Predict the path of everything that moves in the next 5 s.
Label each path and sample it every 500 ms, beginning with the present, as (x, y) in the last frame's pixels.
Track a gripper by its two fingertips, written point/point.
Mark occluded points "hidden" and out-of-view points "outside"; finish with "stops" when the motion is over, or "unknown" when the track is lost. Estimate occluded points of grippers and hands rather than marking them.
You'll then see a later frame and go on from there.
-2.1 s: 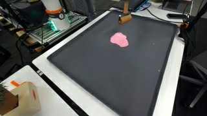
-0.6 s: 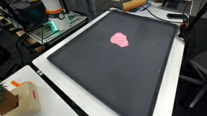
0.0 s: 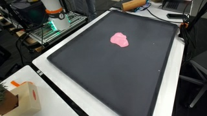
wooden roller: (133, 2) (127, 7) (118, 17) (116, 26) (114, 33) (111, 38) (110, 39) (111, 38) (111, 38) (112, 38) (113, 38)
gripper: outside outside (116, 6)/(118, 1) (112, 18)/(116, 13) (110, 25)/(114, 20) (105, 30)/(110, 25) (104, 31)/(109, 26) (104, 31)/(110, 26) (105, 30)/(110, 26) (105, 30)/(111, 26) (106, 30)/(112, 26)

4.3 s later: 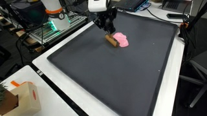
wooden roller: (112, 38) (113, 38) (114, 37) (115, 37) (118, 36) (120, 35) (121, 34) (121, 35) (118, 38) (115, 41) (111, 44)
gripper: (105, 30)/(111, 26) (106, 30)/(112, 26) (107, 30)/(113, 26) (109, 29)/(114, 25) (112, 28)/(117, 23) (114, 27)/(119, 23) (117, 26)/(122, 21) (116, 28)/(121, 24) (112, 31)/(118, 26) (108, 34)/(113, 30) (105, 35)/(111, 31)

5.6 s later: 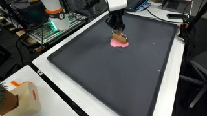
wooden roller: (119, 35) (121, 33) (128, 24) (132, 11) (132, 4) (132, 3) (125, 4) (124, 8) (125, 11) (127, 14) (127, 15)
gripper: (114, 29)/(118, 24) (117, 27)/(121, 22) (124, 18)/(127, 12) outside outside outside outside outside outside outside/(133, 1) (132, 1)/(134, 3)

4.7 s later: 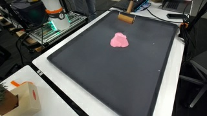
wooden roller: (127, 15) (128, 16) (128, 17) (129, 18) (131, 19) (134, 20) (136, 22) (133, 23) (126, 23) (119, 24) (116, 26)
gripper: outside/(134, 2) (132, 2)/(134, 4) (133, 3)/(135, 5) (134, 3)/(137, 5) (135, 4)/(139, 6) (138, 5)/(143, 5) (138, 6)/(144, 5) (133, 9)/(138, 6) (122, 9)/(126, 5) (112, 13)/(116, 8) (109, 18)/(113, 12)

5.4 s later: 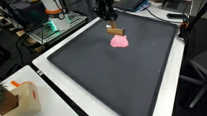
wooden roller: (114, 28) (112, 31) (114, 31) (115, 31) (117, 29) (119, 23) (117, 16) (114, 9) (113, 2) stops
gripper: (106, 20)/(111, 14) (103, 24)/(108, 18) (104, 25)/(108, 18) (105, 24)/(109, 17) (107, 22)/(111, 15) (111, 15)/(115, 8) (111, 5)/(116, 0) outside outside stops

